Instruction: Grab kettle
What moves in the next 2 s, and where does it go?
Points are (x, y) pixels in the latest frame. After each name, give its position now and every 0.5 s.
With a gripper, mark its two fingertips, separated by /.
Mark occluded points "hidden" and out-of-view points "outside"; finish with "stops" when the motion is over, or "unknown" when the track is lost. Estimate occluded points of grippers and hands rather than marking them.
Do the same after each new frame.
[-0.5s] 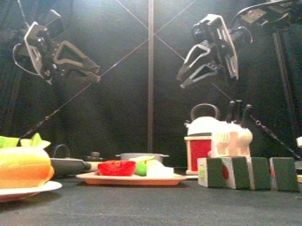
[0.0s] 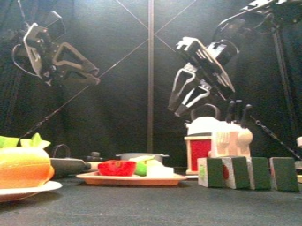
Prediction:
left gripper: (98, 72)/(99, 82) (98, 75)/(98, 85) (97, 77)/(97, 86) stops
right gripper: (170, 109)/(177, 115) (213, 86)/(220, 87) (213, 70)/(219, 71) (206, 92)/(215, 93) (205, 101)/(217, 103)

